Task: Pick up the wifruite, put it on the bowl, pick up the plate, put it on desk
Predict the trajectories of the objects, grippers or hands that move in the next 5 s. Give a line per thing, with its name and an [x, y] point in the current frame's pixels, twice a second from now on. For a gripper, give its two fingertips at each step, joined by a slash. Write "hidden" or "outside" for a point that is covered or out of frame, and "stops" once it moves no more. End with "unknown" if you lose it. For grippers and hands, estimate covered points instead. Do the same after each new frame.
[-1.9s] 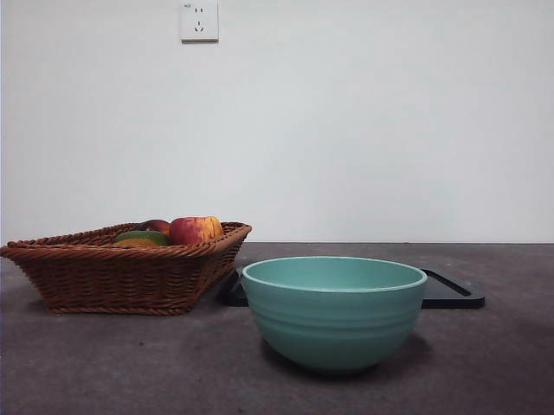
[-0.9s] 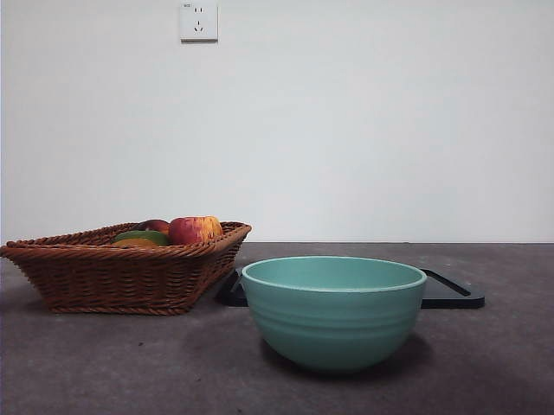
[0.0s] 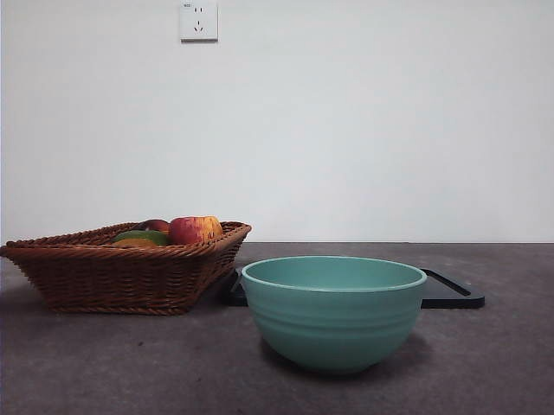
orange fruit: [135, 259] [135, 259] [135, 259] [135, 259] [135, 259] [143, 231] [218, 132] [324, 249] [335, 310] [342, 313] [342, 313]
left gripper: outside outside outside [68, 129]/[136, 100] [99, 246]/[164, 243] [122, 222]/[165, 221] [190, 120]/[251, 119] [300, 232]/[364, 236] [313, 273]/[369, 274] [274, 144]/[325, 125] [145, 45]/[171, 6]

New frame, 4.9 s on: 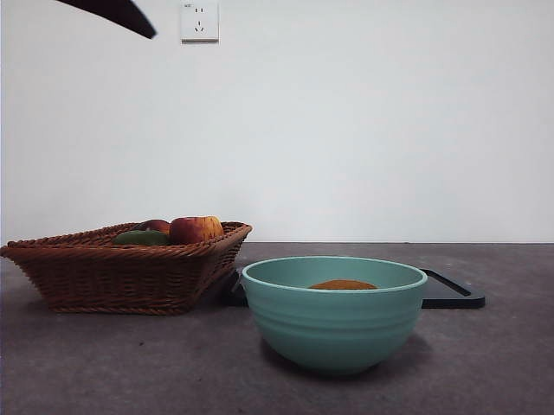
orange fruit: [342, 313] [342, 313] [342, 313] [342, 313] [342, 313] [341, 311] hidden [337, 252] hidden hidden hidden
teal bowl: [334, 311] [334, 311] [334, 311] [334, 311] [334, 311] [332, 292] [326, 219] [330, 252] [325, 261] stops
left gripper: [153, 35]/[177, 0] [115, 84]/[148, 27] [86, 121]/[126, 48] [94, 116]/[133, 44] [91, 118]/[130, 46] [91, 118]/[130, 46] [91, 118]/[130, 46] [91, 118]/[130, 46] [87, 121]/[126, 48] [83, 123]/[123, 50] [83, 124]/[122, 50]
right gripper: outside outside outside [443, 187]/[501, 223] [388, 282]/[415, 285] [384, 268]/[396, 268] [373, 200]/[383, 203] [369, 236]/[378, 238] [361, 246]/[378, 249] [374, 177]/[399, 183] outside

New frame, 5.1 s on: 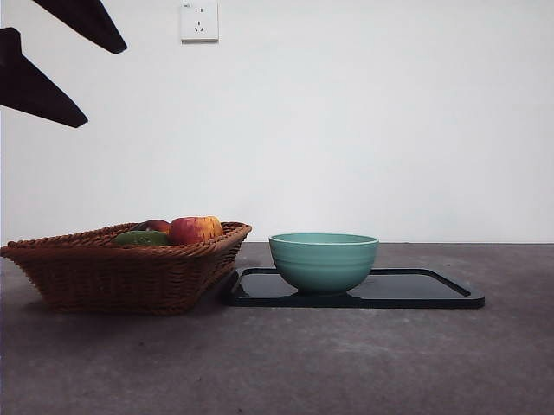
left gripper: [83, 124]/[122, 50] [83, 124]/[122, 50] [86, 121]/[125, 48] [166, 64]/[207, 5] [274, 138]/[313, 109] [308, 230]/[346, 229] [315, 250]/[349, 250] [318, 251]/[347, 250] [322, 248]/[348, 247] outside [103, 116]/[153, 115]
right gripper: outside [506, 56]/[527, 88] [499, 50]/[519, 82] [499, 50]/[519, 82] [499, 50]/[519, 82] [501, 52]/[522, 84] [502, 52]/[522, 84] [504, 53]/[524, 85] [508, 49]/[528, 81] [512, 35]/[532, 69] [513, 33]/[532, 67]

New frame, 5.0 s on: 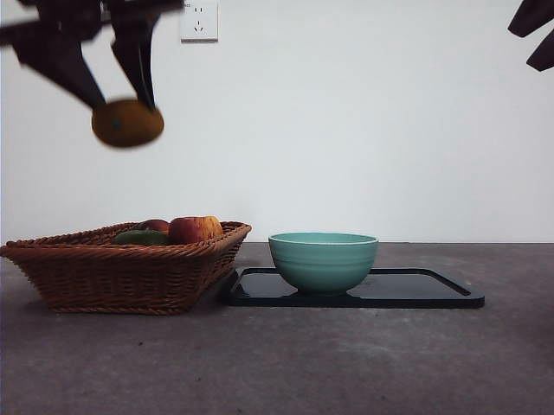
orange fruit: [127, 123] [135, 248] [138, 261] stops
teal bowl: [324, 262] [324, 262] [324, 262] [324, 262] [324, 262] [324, 262] [324, 262] [324, 262] [327, 246] [338, 179] [370, 42]
left gripper: [102, 111]/[152, 110] [112, 238]/[158, 244] [108, 229]/[162, 226] [112, 72]/[157, 22] [101, 42]/[141, 0] [101, 42]/[141, 0] [100, 43]/[140, 0] [94, 47]/[135, 0] [89, 51]/[130, 0] stops
right gripper: [513, 33]/[532, 67] [513, 33]/[532, 67] [513, 33]/[532, 67] [513, 33]/[532, 67] [513, 33]/[532, 67] [463, 11]/[502, 52] [380, 84]/[420, 106] [358, 209]/[392, 220] [364, 233]/[380, 237] [379, 161]/[387, 164] [429, 24]/[441, 28]

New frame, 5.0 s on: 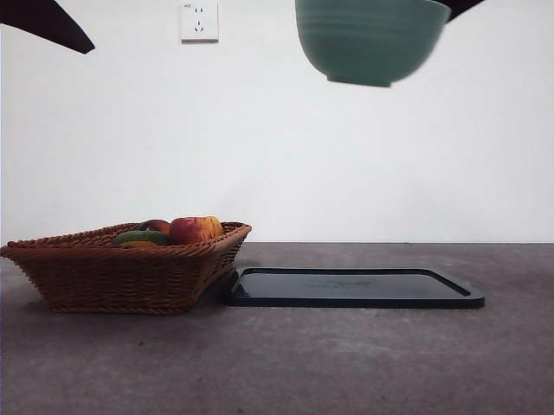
teal bowl: [370, 35] [353, 204] [346, 268] [342, 308] stops
left gripper: [90, 50]/[131, 0] [90, 50]/[131, 0] [89, 51]/[130, 0] [88, 51]/[130, 0] [88, 51]/[130, 0] [89, 50]/[129, 0] [103, 25]/[111, 16] [103, 25]/[111, 16] outside outside outside
right gripper: [430, 17]/[441, 21] [405, 181]/[419, 184] [389, 238]/[420, 239] [378, 204]/[417, 215] [441, 67]/[480, 108] [476, 86]/[513, 128] [490, 104]/[499, 112] stops

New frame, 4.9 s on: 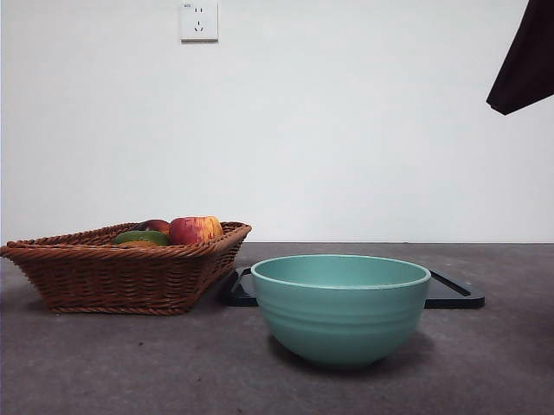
right gripper: [490, 104]/[499, 112] [490, 104]/[499, 111] [489, 103]/[498, 111] [488, 103]/[497, 111] [488, 103]/[497, 111] [504, 56]/[512, 65] outside outside outside outside outside

